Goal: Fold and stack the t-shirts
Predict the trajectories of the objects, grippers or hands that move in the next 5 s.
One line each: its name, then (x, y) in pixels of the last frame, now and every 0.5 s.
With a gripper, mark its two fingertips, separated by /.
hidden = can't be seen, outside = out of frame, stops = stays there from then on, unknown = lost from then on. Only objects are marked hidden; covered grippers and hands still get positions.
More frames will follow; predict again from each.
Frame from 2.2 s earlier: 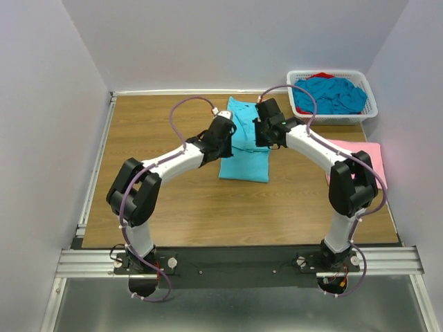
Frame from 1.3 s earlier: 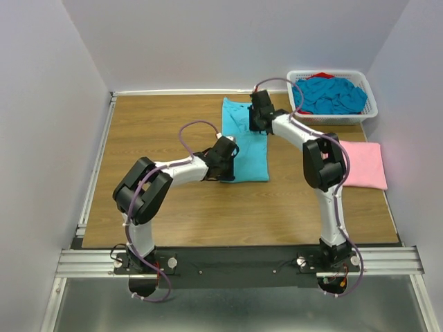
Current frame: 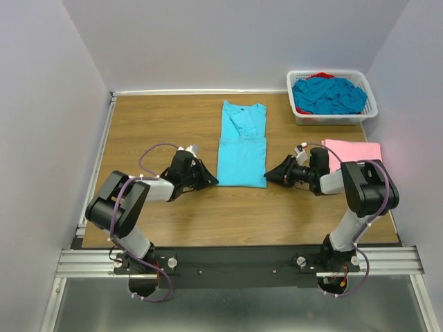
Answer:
robot's left gripper: (218, 181)/(218, 181) (231, 134)/(233, 134) (225, 141)/(226, 141) (221, 139)/(225, 138) (230, 184)/(232, 183) (220, 183)/(222, 182) (207, 164)/(223, 161) (205, 171)/(222, 170) (208, 171)/(225, 171) (210, 175)/(226, 176) (213, 180)/(223, 181)
robot's right gripper: (264, 175)/(266, 178) (260, 131)/(262, 134) (258, 139)/(260, 143) (256, 140)/(258, 143) (242, 179)/(244, 183) (244, 177)/(247, 180) (264, 174)/(271, 176) (263, 183)/(270, 184) (261, 184)/(267, 185) (263, 185)/(263, 185) (263, 185)/(263, 185)

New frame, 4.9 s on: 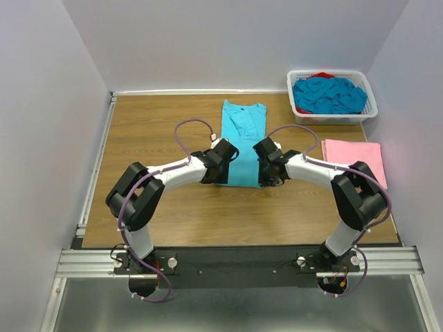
turquoise t-shirt: (242, 145) (242, 145) (245, 148) (242, 161) (239, 171) (235, 175) (232, 169) (228, 166) stops
robot's left gripper: (214, 180)/(223, 181) (215, 182)/(222, 183) (221, 184)/(221, 184) (221, 245)/(221, 245) (215, 198)/(215, 198) (211, 165)/(211, 165) (206, 159)/(206, 159) (204, 157)/(204, 157) (191, 154)/(203, 151) (212, 157)/(212, 157) (202, 147)/(202, 147)
robot's right gripper: (263, 185)/(263, 185) (263, 185)/(263, 185) (265, 187)/(265, 187) (266, 238)/(266, 238) (262, 186)/(262, 186) (254, 150)/(254, 150) (248, 146)/(248, 146) (247, 148)/(248, 148) (245, 142)/(251, 142) (236, 148)/(238, 148) (233, 140)/(236, 140)

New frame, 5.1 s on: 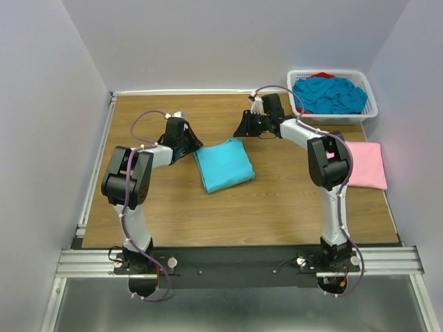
robot's left gripper: (200, 145)/(202, 144) (213, 147)/(221, 145) (216, 183)/(219, 181) (207, 169)/(212, 166) (163, 138)/(176, 133) (143, 145)/(166, 138) (146, 147)/(170, 143) (172, 147)/(195, 150) (244, 159)/(260, 171) (251, 174)/(256, 180) (252, 178)/(252, 178)
robot's right gripper: (233, 136)/(236, 136) (235, 150)/(240, 153) (239, 169)/(241, 173) (238, 157)/(239, 161) (218, 174)/(222, 180) (221, 157)/(224, 164) (227, 136)/(230, 143) (233, 128)/(239, 134) (282, 144)/(296, 151) (290, 156)/(304, 164) (284, 156)/(297, 163)

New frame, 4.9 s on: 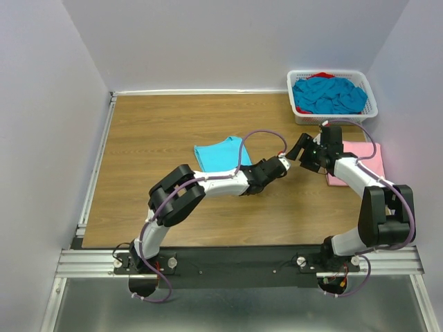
turquoise t-shirt: (226, 165) (228, 166) (230, 168) (230, 168) (231, 168) (231, 169) (233, 171) (245, 176) (269, 171) (301, 162) (336, 156)
robot's left gripper: (250, 176)/(255, 181) (248, 179)/(248, 179) (252, 178)/(252, 178) (251, 180)/(251, 180) (251, 181)/(251, 181) (251, 180)/(251, 180) (252, 177)/(252, 177) (246, 169)/(254, 176) (172, 122)/(193, 126) (159, 134)/(179, 135) (158, 133)/(178, 134)
robot's right gripper: (287, 156)/(300, 164) (270, 156)/(279, 165) (243, 164)/(249, 174) (247, 163)/(255, 172) (243, 155)/(255, 163) (246, 165)/(259, 171) (243, 170)/(250, 174) (255, 174)/(255, 174) (284, 165)/(284, 165) (322, 153)/(322, 153) (345, 142)/(345, 142)

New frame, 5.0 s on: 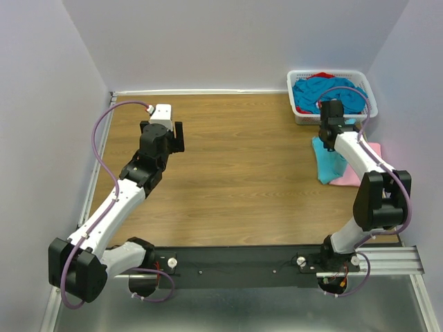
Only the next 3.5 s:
turquoise t-shirt: (336, 156) (342, 154) (345, 156) (348, 158) stops
robot's left gripper: (158, 133)/(178, 134) (159, 134)/(179, 135) (161, 135)/(181, 136) (162, 136)/(182, 137) (160, 134)/(180, 135) (135, 137)/(159, 133) (123, 158)/(147, 151) (126, 157)/(149, 150)
robot's right gripper: (345, 142)/(345, 142) (354, 141)/(354, 141) (358, 145)/(358, 145) (370, 150)/(385, 147) (382, 134)/(405, 141) (363, 141)/(388, 156) (354, 158)/(379, 171) (353, 159)/(378, 172)

